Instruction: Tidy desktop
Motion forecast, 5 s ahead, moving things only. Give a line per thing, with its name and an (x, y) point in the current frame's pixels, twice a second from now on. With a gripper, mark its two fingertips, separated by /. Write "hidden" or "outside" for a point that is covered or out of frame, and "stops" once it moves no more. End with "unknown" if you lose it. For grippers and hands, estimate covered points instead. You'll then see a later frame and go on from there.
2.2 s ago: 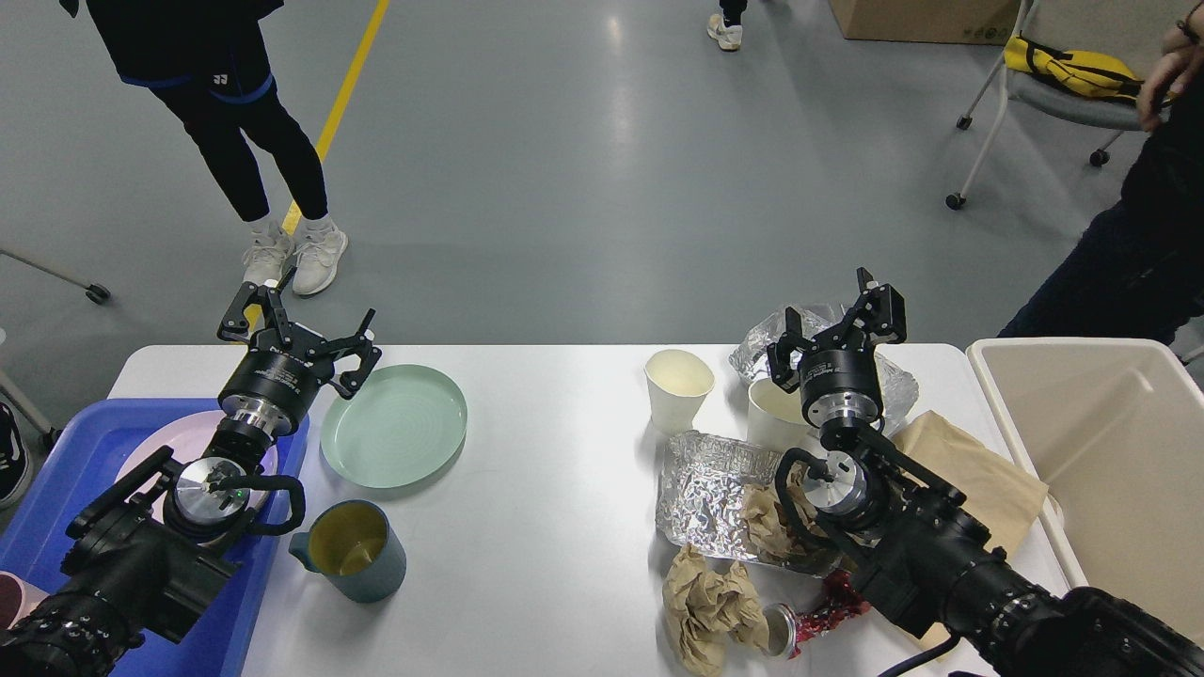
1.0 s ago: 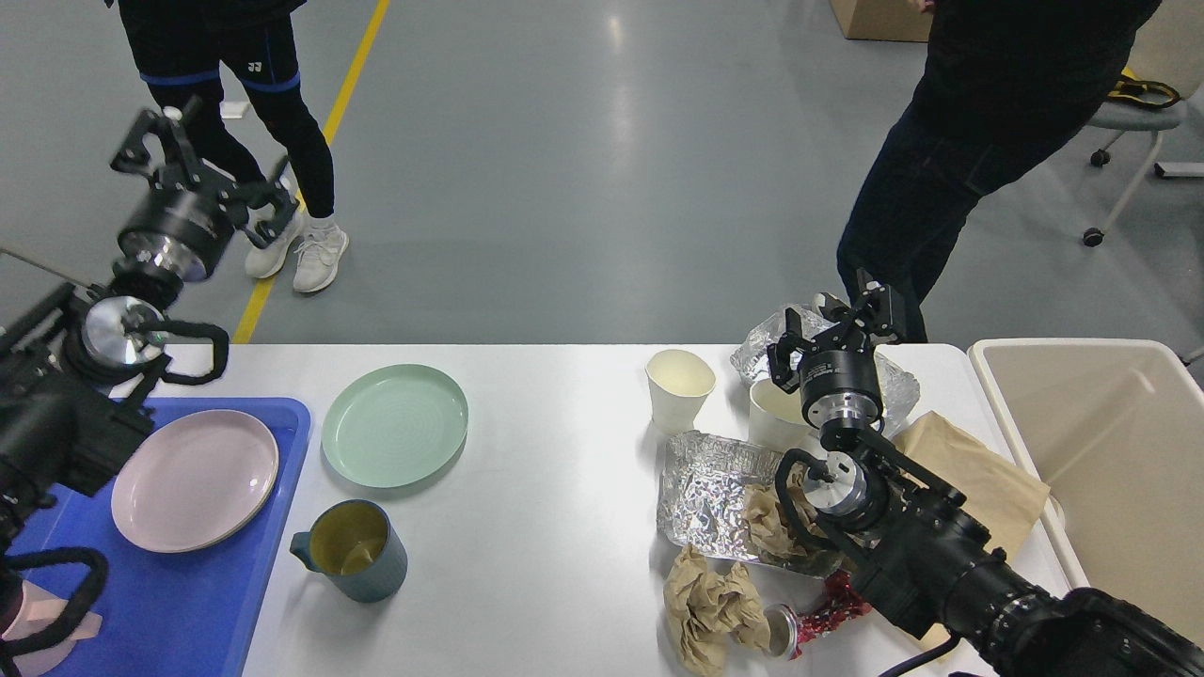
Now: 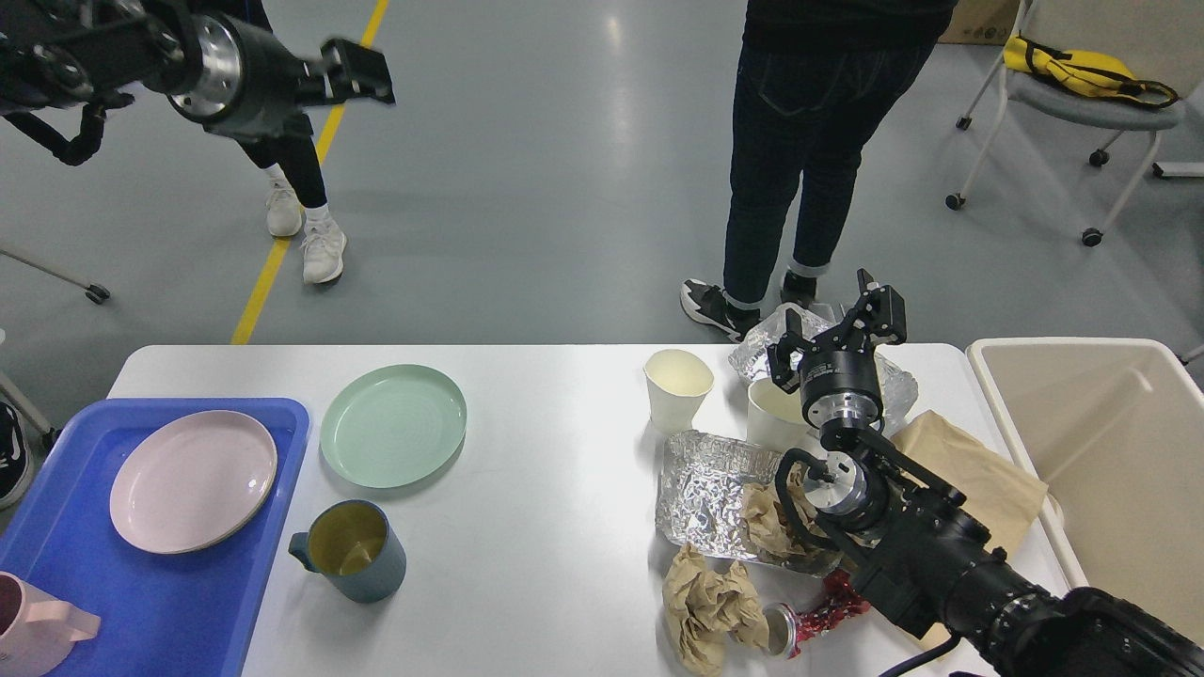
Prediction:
left gripper: (389, 90)/(373, 64) (457, 264)/(387, 257) (485, 295)/(389, 293) (488, 307)/(393, 308) (482, 352)/(388, 353) (470, 419)/(374, 416) (457, 485)/(361, 478) (424, 542)/(336, 533) (416, 563)/(345, 557) (405, 560)/(372, 557) (405, 547)/(379, 547)

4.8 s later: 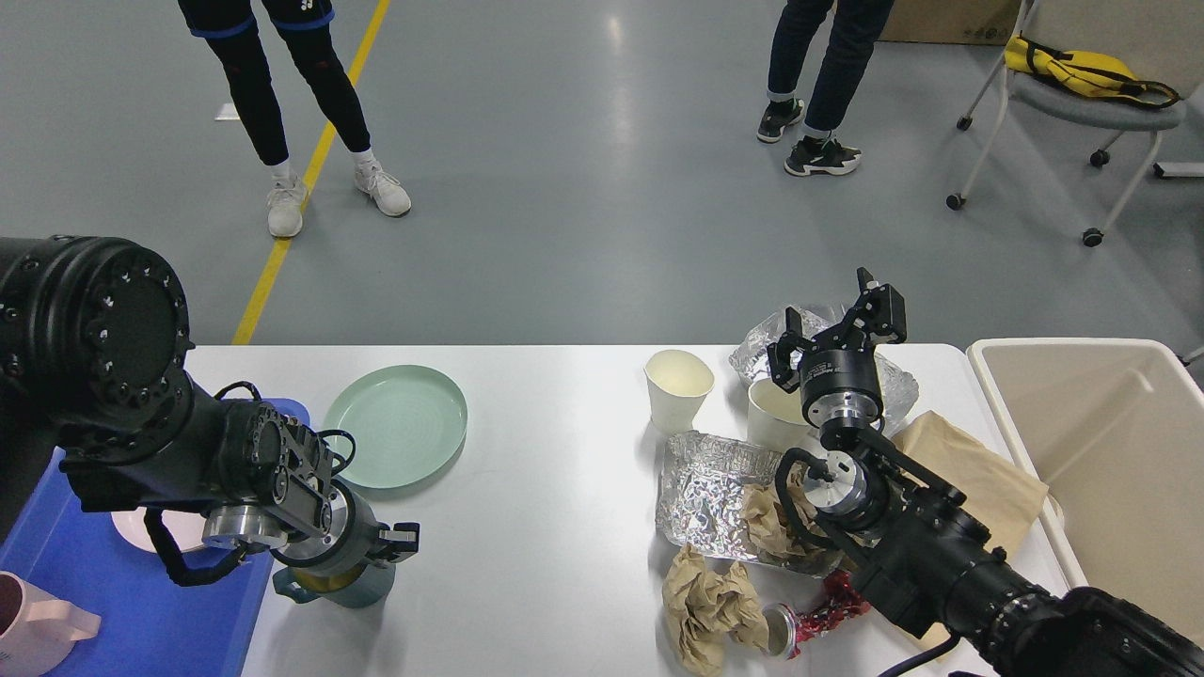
dark teal mug: (342, 559) (335, 532) (137, 512) hidden (19, 565) (77, 604) (138, 640) (154, 641) stops
left gripper: (397, 560)/(371, 559) (389, 527)/(365, 529) (188, 483)/(167, 484) outside outside (124, 583)/(102, 585) (179, 624)/(154, 622) (192, 636)/(151, 636) (166, 613)/(87, 651) outside outside

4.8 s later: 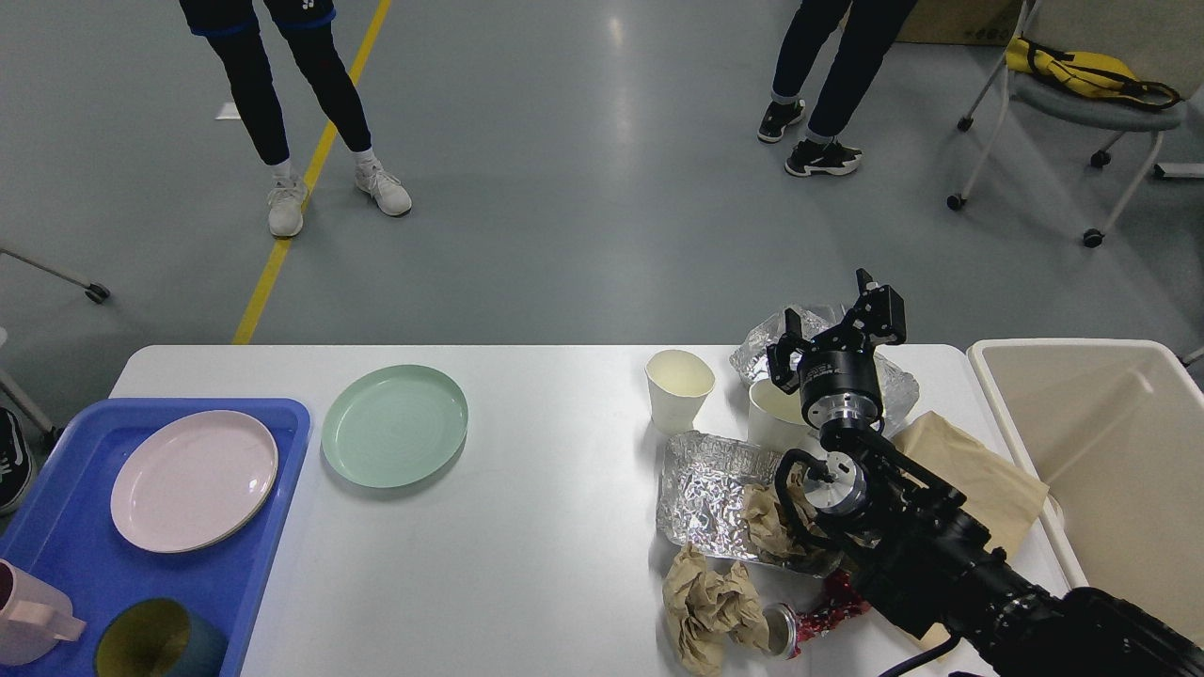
left gripper: outside outside (258, 385)/(166, 408) (289, 418)/(213, 475) (330, 419)/(270, 497) (346, 429)/(305, 495) (354, 437)/(330, 481) (358, 441)/(348, 470) (357, 444)/(352, 469) (356, 449)/(350, 473) (367, 439)/(360, 466)

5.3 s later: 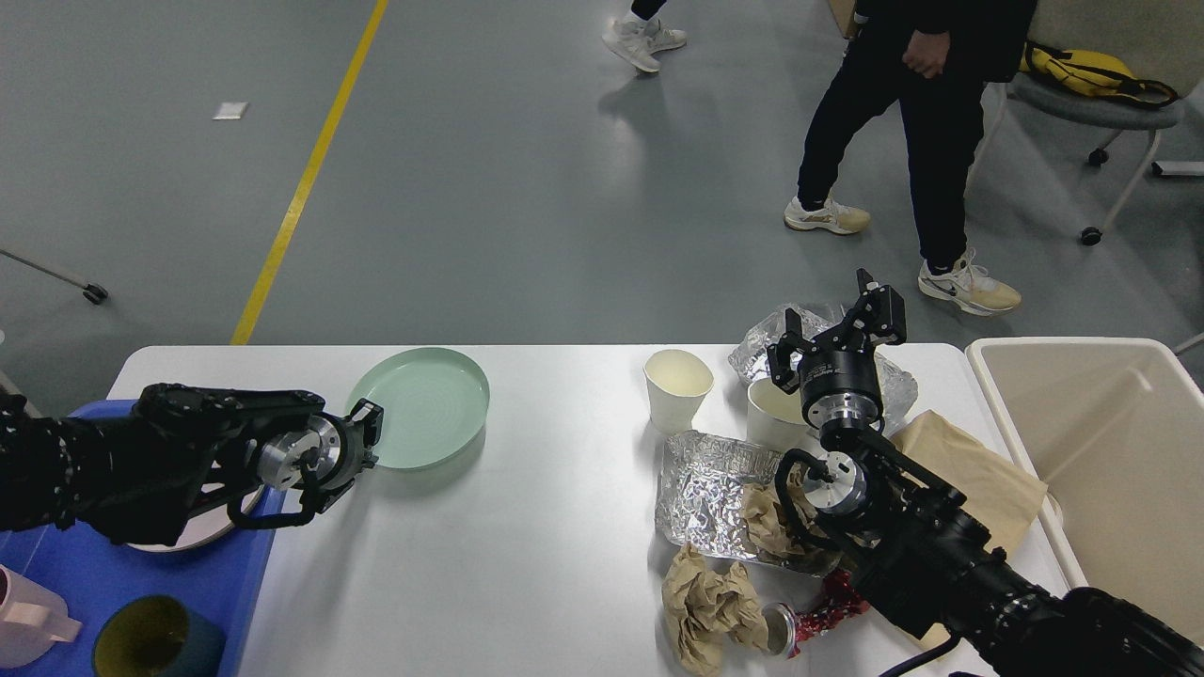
light green plate: (418, 408) (400, 357) (289, 220) (186, 342) (145, 413) (159, 452) (172, 464) (185, 475) stops
left gripper: (380, 423)/(374, 455) (336, 344)/(325, 384) (175, 175)/(166, 202) (99, 304)/(75, 349) (69, 402)/(53, 445) (96, 455)/(77, 497) (96, 450)/(61, 504) (96, 445)/(45, 510) (79, 316)/(74, 355) (169, 201)/(160, 287) (219, 175)/(236, 251)

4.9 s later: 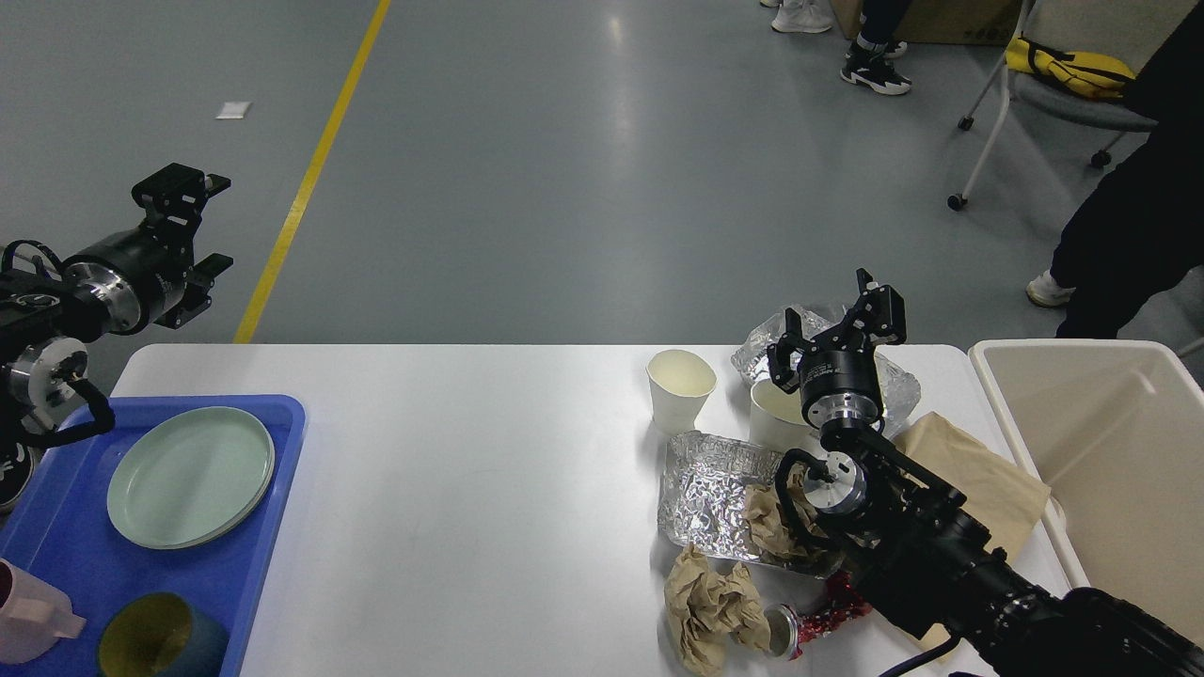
left gripper: (228, 182)/(229, 261) (183, 145)/(263, 205) (220, 183)/(301, 235) (267, 234)/(348, 276) (275, 244)/(356, 284) stops
right gripper: (790, 312)/(864, 273) (790, 312)/(864, 273) (790, 312)/(864, 273) (790, 312)/(864, 273) (790, 312)/(864, 273) (790, 312)/(864, 273) (830, 270)/(901, 225) (956, 124)/(1017, 68) (951, 99)/(980, 23) (836, 222)/(791, 161) (868, 357)/(797, 306)

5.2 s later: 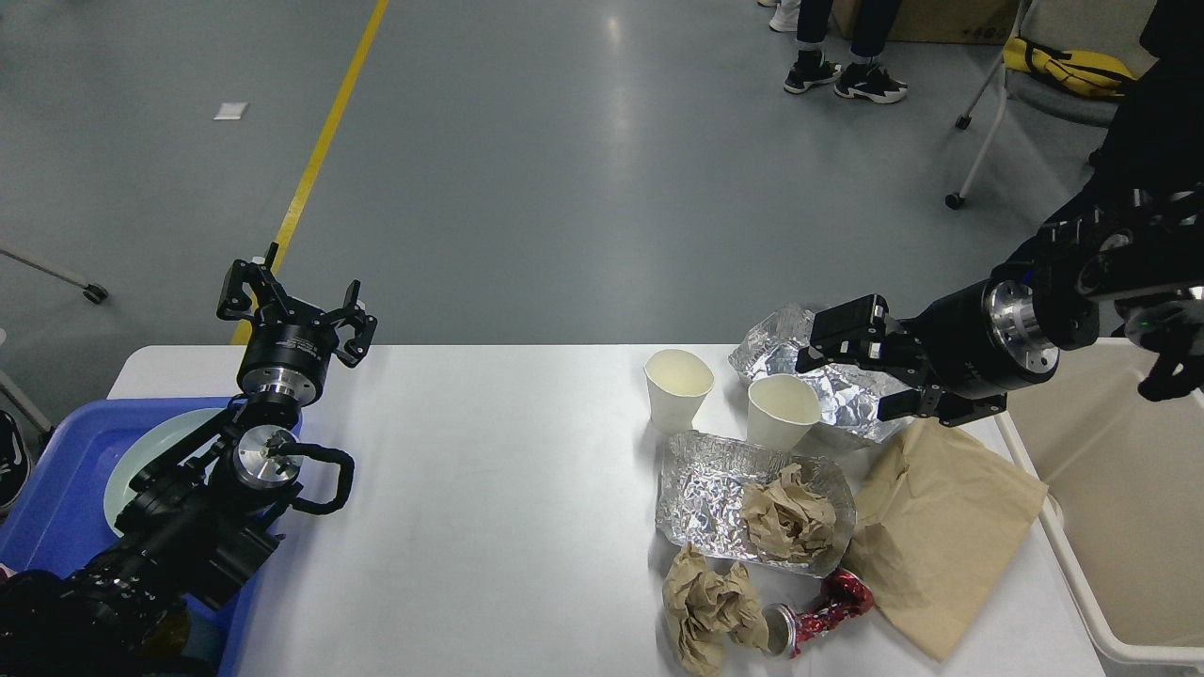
flat brown paper bag: (942, 532) (942, 532) (942, 532) (940, 533) (936, 533) (940, 530) (989, 521) (989, 435) (1019, 376) (1160, 460) (1157, 485)
right gripper: (880, 408)/(800, 361) (904, 439)/(828, 393) (923, 468)/(850, 426) (928, 492)/(875, 460) (923, 509)/(896, 489) (922, 502)/(911, 489) (984, 485)/(978, 471) (987, 388)/(982, 369) (1016, 326)/(1012, 304) (1150, 464)/(1138, 423) (1151, 553)/(1123, 457)

